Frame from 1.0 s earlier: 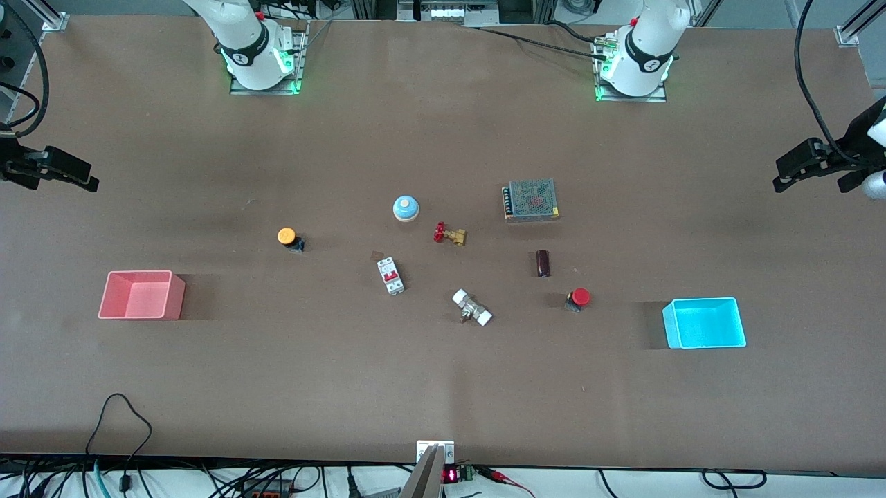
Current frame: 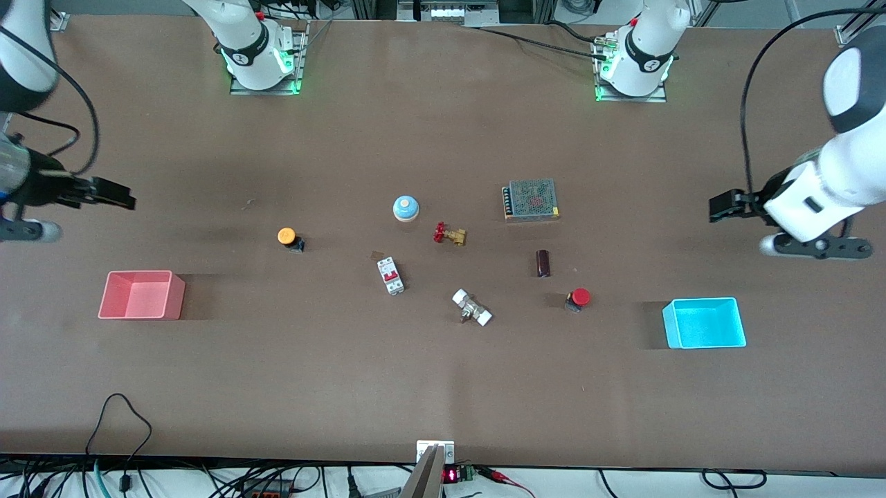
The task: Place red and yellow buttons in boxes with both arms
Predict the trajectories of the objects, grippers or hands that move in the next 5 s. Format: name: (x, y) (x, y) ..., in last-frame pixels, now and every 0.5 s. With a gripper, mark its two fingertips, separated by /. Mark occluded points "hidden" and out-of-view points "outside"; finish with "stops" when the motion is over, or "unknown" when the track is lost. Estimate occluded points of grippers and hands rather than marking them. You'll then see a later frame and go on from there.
yellow push button: (291, 239) (291, 239) (291, 239) (291, 239) (291, 239) (291, 239) (284, 245) (253, 256) (204, 265) (156, 275) (136, 283)
red push button: (577, 299) (577, 299) (577, 299) (577, 299) (577, 299) (576, 298) (578, 299) (604, 305) (650, 315) (696, 324) (710, 326)
robot's left gripper: (710, 218)/(761, 221) (640, 250)/(684, 250) (587, 282)/(626, 277) (564, 294)/(602, 290) (563, 300)/(601, 297) (561, 299)/(592, 296) (568, 298)/(584, 297) (597, 312)/(613, 310) (646, 329)/(662, 325) (696, 331)/(713, 329) (699, 323)/(715, 323)
robot's right gripper: (84, 204)/(133, 206) (216, 233)/(257, 235) (254, 232)/(292, 232) (267, 236)/(303, 236) (269, 237)/(305, 237) (273, 235)/(302, 235) (279, 237)/(295, 237) (220, 263)/(238, 266) (143, 270)/(160, 272) (125, 274)/(143, 275) (127, 282)/(144, 282)

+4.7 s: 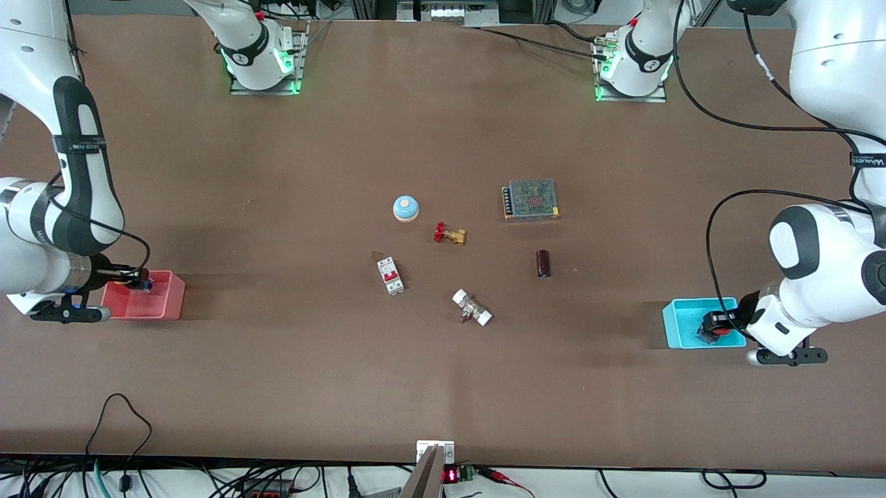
yellow push button: (136, 279) (136, 285) (136, 291) stops
red push button: (714, 328) (707, 325) (699, 322) stops
robot's left gripper: (704, 328)/(722, 327) (691, 321)/(707, 321) (685, 321)/(706, 321) (696, 338)/(735, 338) (716, 320)/(762, 318) (761, 271)/(815, 269) (771, 237)/(829, 236) (760, 215)/(816, 214) (764, 212)/(821, 212) stops
robot's right gripper: (128, 274)/(145, 275) (127, 283)/(144, 284) (128, 288)/(145, 288) (132, 292)/(148, 293) (128, 293)/(152, 294) (102, 295)/(142, 297) (73, 268)/(120, 266) (51, 208)/(101, 209) (43, 183)/(97, 184) (41, 163)/(96, 164) (40, 159)/(95, 161)

